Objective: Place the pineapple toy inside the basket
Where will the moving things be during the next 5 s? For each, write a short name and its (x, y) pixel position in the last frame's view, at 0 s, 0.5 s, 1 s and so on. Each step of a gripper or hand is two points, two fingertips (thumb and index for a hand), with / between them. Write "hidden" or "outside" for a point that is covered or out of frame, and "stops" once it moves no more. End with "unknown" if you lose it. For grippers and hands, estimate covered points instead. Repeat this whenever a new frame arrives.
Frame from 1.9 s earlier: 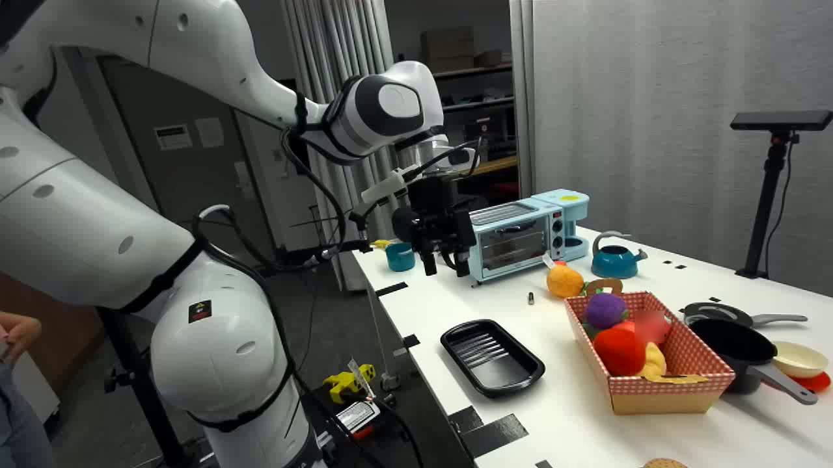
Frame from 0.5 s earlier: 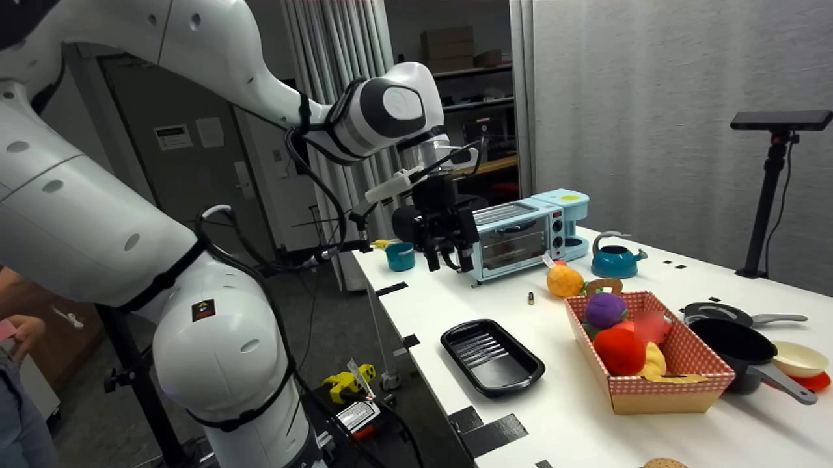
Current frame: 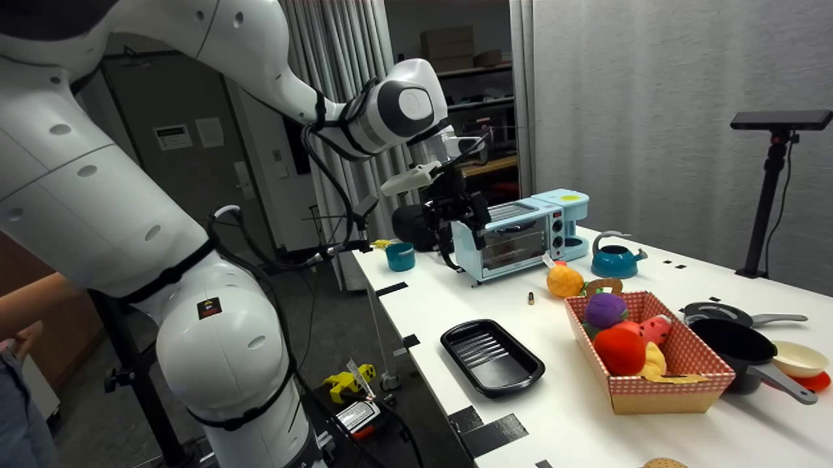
human hand on the left: outside outside outside (17, 250)/(38, 248) (52, 252)/(71, 250) (118, 257)/(135, 252) (104, 268)/(122, 263) (85, 279)/(103, 274) (65, 290)/(85, 286) (100, 291)/(118, 287) (134, 292)/(151, 289)
gripper: (482, 247)/(451, 248) (489, 233)/(458, 233) (494, 231)/(462, 230) (495, 230)/(463, 230) (498, 230)/(466, 230) (519, 224)/(487, 226) (542, 237)/(511, 238) (548, 244)/(518, 246) (548, 246)/(518, 247) (554, 258)/(525, 259) (569, 265)/(540, 267)

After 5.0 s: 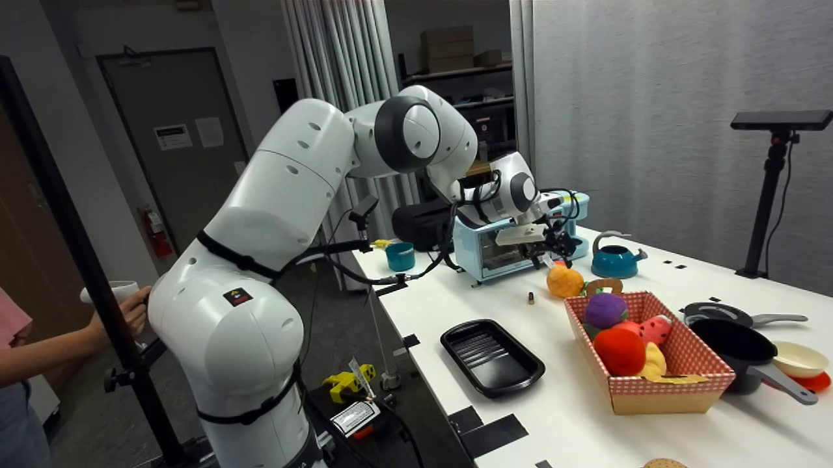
plush pineapple toy: (570, 282) (570, 282) (569, 286) (579, 290) (605, 280) (626, 272) (633, 271) (640, 269) (643, 278) (631, 284) (629, 285)
human hand on the left: (134, 292)/(151, 289) (129, 314)/(146, 312) (86, 331)/(108, 335) (32, 302)/(63, 300) outside outside outside outside outside outside outside
gripper: (569, 265)/(540, 267) (574, 267)/(547, 269) (568, 280)/(552, 282) (575, 283)/(569, 283) (609, 276)/(603, 276) (626, 261)/(621, 261) (631, 260)/(627, 259) (638, 260)/(635, 259) (643, 266)/(642, 265) (630, 270)/(629, 270) (632, 272)/(633, 273)

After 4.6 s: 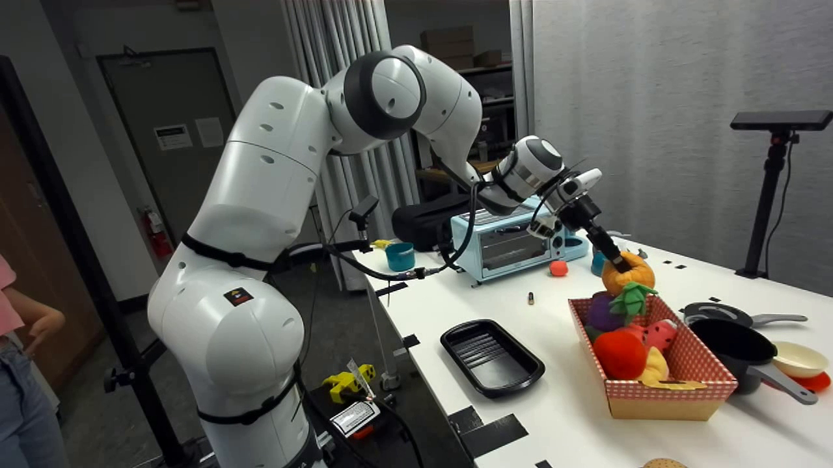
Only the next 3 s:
plush pineapple toy: (629, 285) (629, 285) (631, 288) (645, 302) (657, 316) stops
gripper: (629, 271)/(628, 271) (633, 272)/(634, 273) (626, 271)/(627, 273) (638, 264)/(640, 268) (654, 256)/(647, 257) (629, 226)/(610, 221) (622, 216)/(595, 213)

